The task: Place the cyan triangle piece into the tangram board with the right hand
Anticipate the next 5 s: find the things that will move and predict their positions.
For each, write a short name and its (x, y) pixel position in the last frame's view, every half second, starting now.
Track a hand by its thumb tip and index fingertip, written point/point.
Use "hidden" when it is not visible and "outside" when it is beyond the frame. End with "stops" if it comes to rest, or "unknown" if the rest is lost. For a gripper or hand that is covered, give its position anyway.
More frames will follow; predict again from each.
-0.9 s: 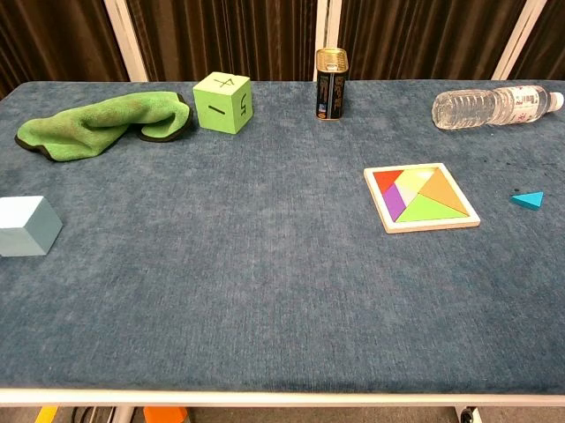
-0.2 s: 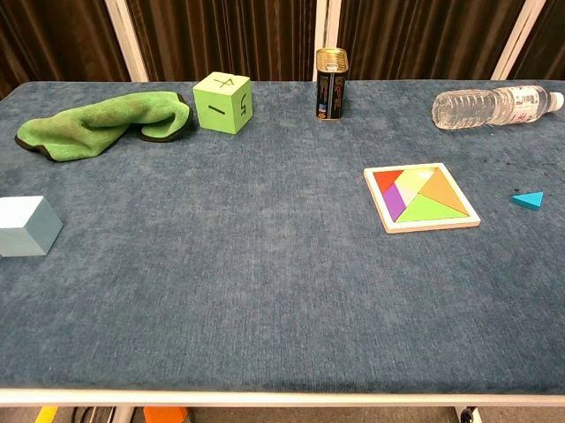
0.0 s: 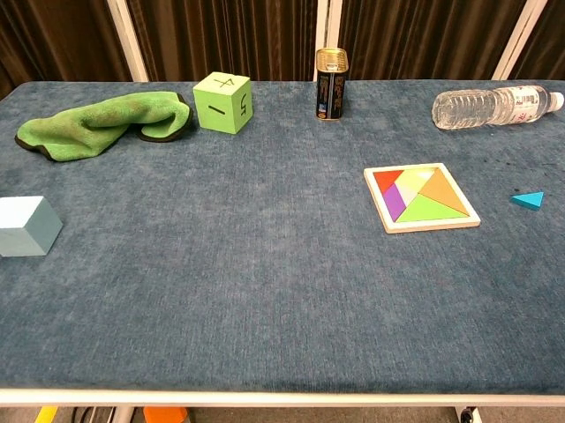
cyan triangle piece: (530, 200) (530, 200) (530, 200) (530, 200) (530, 200) (528, 198) (531, 193) (524, 178) (491, 156) (451, 158) (432, 164)
right robot hand: outside outside (563, 198)/(520, 140) (539, 214)/(504, 167) (533, 213)/(508, 182) (531, 211)/(514, 189) (533, 206)/(520, 186) (527, 191)/(515, 172) (491, 167)/(483, 149) (453, 170)/(445, 153) (432, 175)/(426, 158)

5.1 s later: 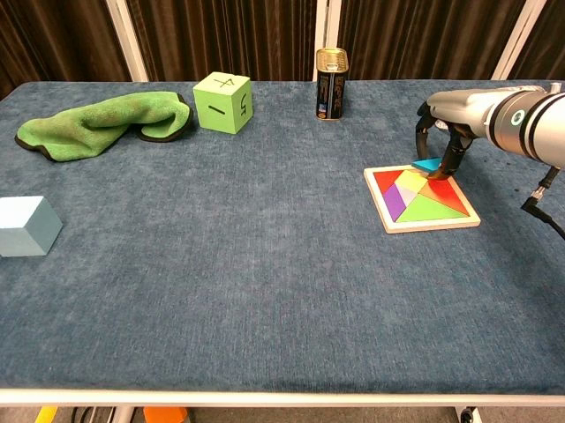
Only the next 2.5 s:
right robot hand: (429, 176)/(424, 159) (429, 174)/(426, 157) (426, 174)/(422, 158) (425, 178)/(421, 162) (422, 179)/(418, 163) (419, 169)/(415, 155)

